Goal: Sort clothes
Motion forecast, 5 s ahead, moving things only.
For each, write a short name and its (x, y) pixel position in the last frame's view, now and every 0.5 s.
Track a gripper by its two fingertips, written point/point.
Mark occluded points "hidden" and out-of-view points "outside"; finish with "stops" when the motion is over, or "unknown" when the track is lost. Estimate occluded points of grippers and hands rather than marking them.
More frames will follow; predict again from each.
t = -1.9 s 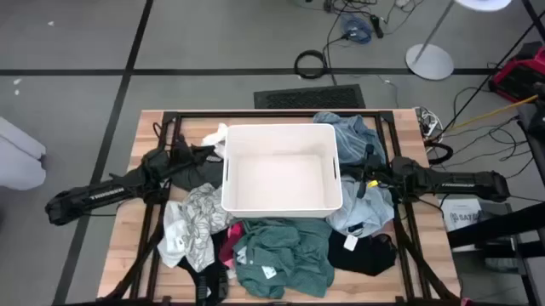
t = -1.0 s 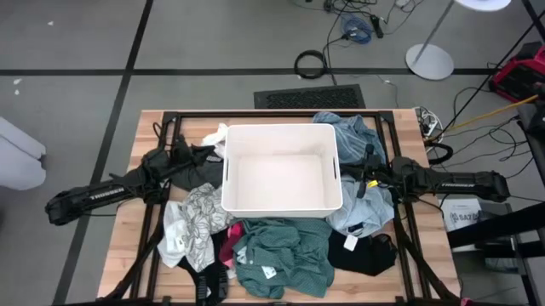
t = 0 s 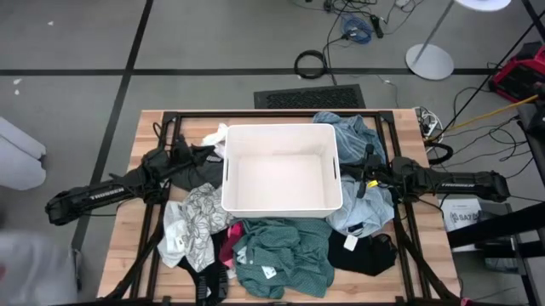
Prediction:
robot's left gripper: (216, 148)/(217, 148) (216, 148)/(217, 148) (216, 148)/(217, 148) (216, 148)/(217, 148) (214, 143)/(214, 144) (205, 129)/(206, 130) (200, 128)/(208, 133) (215, 142)/(220, 148) (223, 168)/(226, 174) (212, 145)/(218, 151) (205, 138)/(212, 142)
robot's right gripper: (338, 165)/(338, 165) (338, 165)/(338, 165) (338, 165)/(338, 165) (338, 165)/(338, 165) (341, 158)/(341, 158) (352, 140)/(353, 137) (347, 142)/(352, 135) (344, 149)/(347, 142) (346, 171)/(344, 163) (347, 170)/(345, 161) (346, 147)/(348, 140)

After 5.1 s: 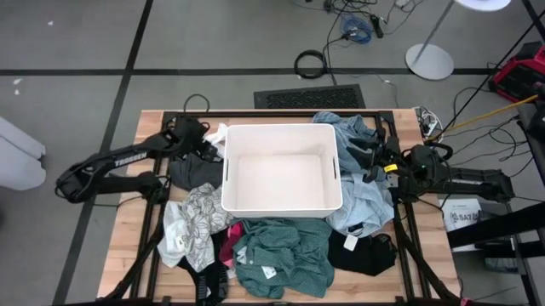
white sock: (217, 139) (217, 139) (217, 139) (217, 139) (217, 137) (218, 103) (236, 93) (247, 96) (256, 99) (265, 102) (275, 105)
robot's left gripper: (204, 139)/(211, 144) (207, 140)/(214, 144) (212, 140)/(214, 141) (211, 139)/(214, 142) (212, 137)/(212, 137) (209, 97)/(209, 97) (229, 76)/(229, 76) (240, 78)/(240, 78) (251, 84)/(251, 84) (242, 80)/(244, 83) (230, 96)/(233, 100)
robot's right gripper: (346, 147)/(348, 140) (345, 148)/(347, 140) (345, 148)/(346, 141) (345, 148)/(346, 141) (345, 148)/(347, 141) (346, 120)/(351, 114) (296, 100)/(298, 91) (268, 87)/(273, 74) (252, 98)/(256, 83) (265, 80)/(265, 80) (281, 92)/(281, 92)

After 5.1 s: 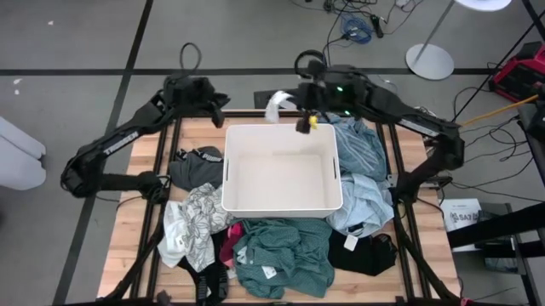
white sock: (277, 105) (284, 138) (267, 141) (274, 155) (288, 160) (289, 166) (287, 174) (284, 181) stops
robot's left gripper: (227, 96)/(230, 99) (220, 113)/(223, 116) (214, 113)/(217, 116) (213, 113)/(216, 116) (213, 113)/(216, 116) (213, 113)/(216, 116) (218, 149)/(219, 151) (208, 170)/(211, 172) (203, 196)/(206, 199) (179, 220)/(182, 222) (184, 222)/(187, 224)
robot's right gripper: (283, 96)/(283, 96) (288, 123)/(288, 123) (273, 126)/(273, 126) (274, 136)/(274, 136) (290, 151)/(290, 147) (292, 150)/(290, 140) (298, 154)/(297, 143) stops

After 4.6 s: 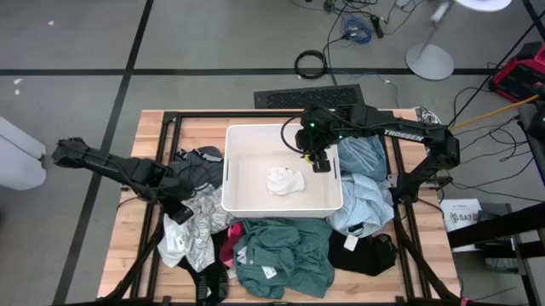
white garment with label: (175, 234) (175, 234) (175, 234) (175, 234) (175, 234) (186, 224) (205, 193) (213, 151) (216, 157) (218, 157) (236, 149)
robot's left gripper: (180, 220)/(182, 222) (184, 222)/(186, 225) (180, 221)/(183, 224) (175, 219)/(179, 225) (179, 229)/(180, 229) (208, 207)/(208, 207) (207, 154)/(207, 154) (212, 128)/(212, 128) (218, 128)/(218, 128) (221, 130)/(221, 130) (215, 125)/(218, 129)
robot's right gripper: (302, 157)/(301, 147) (301, 156)/(300, 145) (301, 156)/(300, 145) (302, 156)/(301, 146) (302, 156)/(301, 146) (302, 156)/(301, 145) (284, 149)/(282, 138) (244, 138)/(242, 126) (228, 138)/(226, 127) (223, 137)/(222, 130) (233, 114)/(233, 114)

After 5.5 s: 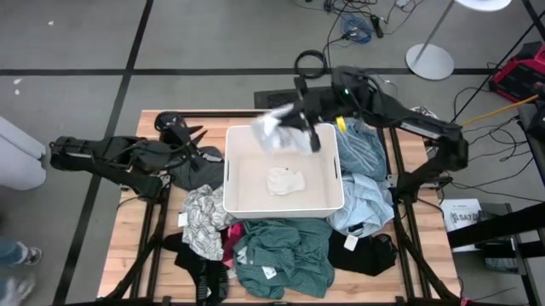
white garment with label: (280, 132) (291, 145) (299, 156) (299, 161) (299, 166) (288, 177) (285, 183) (285, 183) (281, 184) (268, 177) (253, 167)
white plastic bin: (284, 170) (284, 170) (284, 170) (284, 170) (284, 170) (284, 170) (284, 170) (284, 170) (276, 170) (258, 163) (241, 154)
gray leaf-patterned garment: (205, 221) (205, 221) (205, 221) (205, 221) (205, 221) (205, 221) (205, 221) (205, 221) (203, 221) (198, 221) (193, 222)
robot's left gripper: (203, 126)/(207, 130) (200, 123)/(204, 128) (194, 118)/(199, 121) (199, 122)/(204, 125) (201, 122)/(205, 125) (202, 121)/(206, 122) (222, 141)/(228, 142) (226, 138)/(233, 139) (229, 143)/(234, 144) (212, 123)/(214, 124) (193, 123)/(194, 123)
robot's right gripper: (275, 124)/(275, 124) (291, 147)/(291, 147) (303, 131)/(303, 131) (305, 137)/(305, 137) (301, 146)/(301, 145) (302, 162)/(303, 157) (313, 121)/(317, 110) (322, 113)/(327, 103) (323, 112)/(328, 102) (323, 111)/(329, 101) (328, 114)/(335, 104)

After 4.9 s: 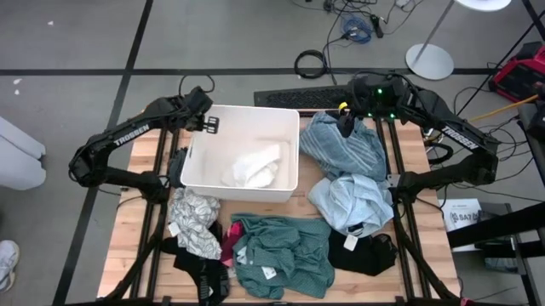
white garment with label: (254, 167) (248, 167) (251, 177) (254, 177) (255, 180) (255, 184) stops
white sock: hidden hidden hidden hidden hidden hidden hidden hidden (286, 105) (269, 117) (267, 131)
white plastic bin: (242, 154) (236, 155) (239, 162) (241, 163) (242, 165) (243, 168) stops
robot's left gripper: (197, 122)/(198, 122) (192, 125)/(193, 126) (196, 132)/(197, 132) (195, 128)/(203, 129) (192, 117)/(202, 118) (192, 118)/(202, 119) (192, 118)/(202, 119) (192, 118)/(202, 119) (193, 115)/(203, 117) (195, 112)/(205, 114) (193, 129)/(202, 132)
robot's right gripper: (327, 112)/(333, 103) (327, 116)/(333, 107) (302, 95)/(309, 92) (287, 103)/(295, 102) (281, 126)/(289, 124) (282, 145)/(288, 140) (292, 134)/(293, 134) (300, 98)/(300, 98) (295, 88)/(295, 88) (274, 101)/(274, 101) (259, 136)/(259, 136)

